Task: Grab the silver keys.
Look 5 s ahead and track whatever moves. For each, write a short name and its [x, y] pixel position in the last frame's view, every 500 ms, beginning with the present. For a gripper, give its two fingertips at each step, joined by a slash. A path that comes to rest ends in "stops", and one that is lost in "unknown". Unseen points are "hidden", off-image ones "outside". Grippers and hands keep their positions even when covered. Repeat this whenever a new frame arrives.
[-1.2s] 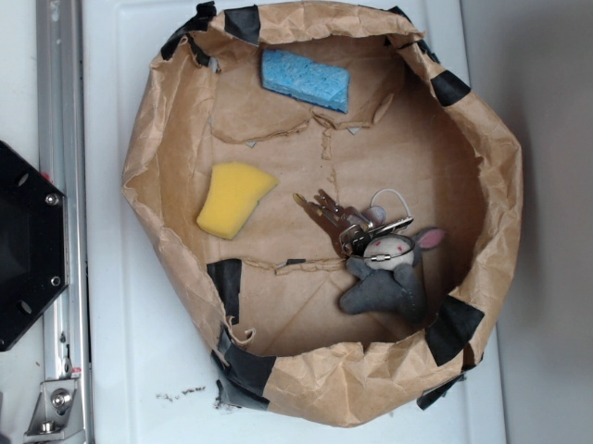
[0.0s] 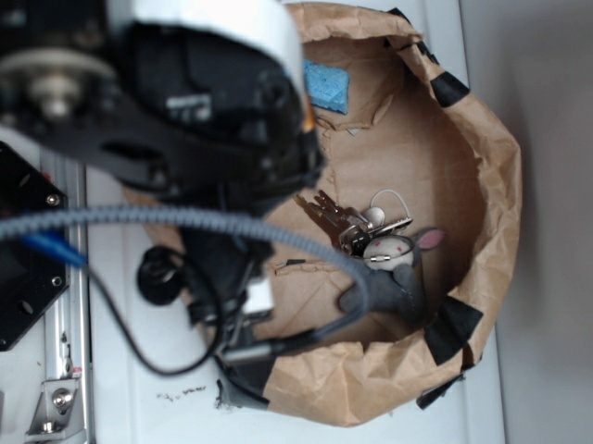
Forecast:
bunch of silver keys: [354, 227] hidden hidden hidden hidden hidden hidden hidden hidden [258, 166] hidden
black robot gripper: [243, 166]/[239, 227] [279, 176]/[275, 238] [316, 186]/[312, 250] [347, 196]/[343, 261] [358, 203]/[352, 270] [360, 212]/[354, 264] [362, 220]/[356, 257] [336, 202]/[332, 229] [290, 166]/[290, 187] [266, 144]/[268, 161] [301, 166]/[304, 183]

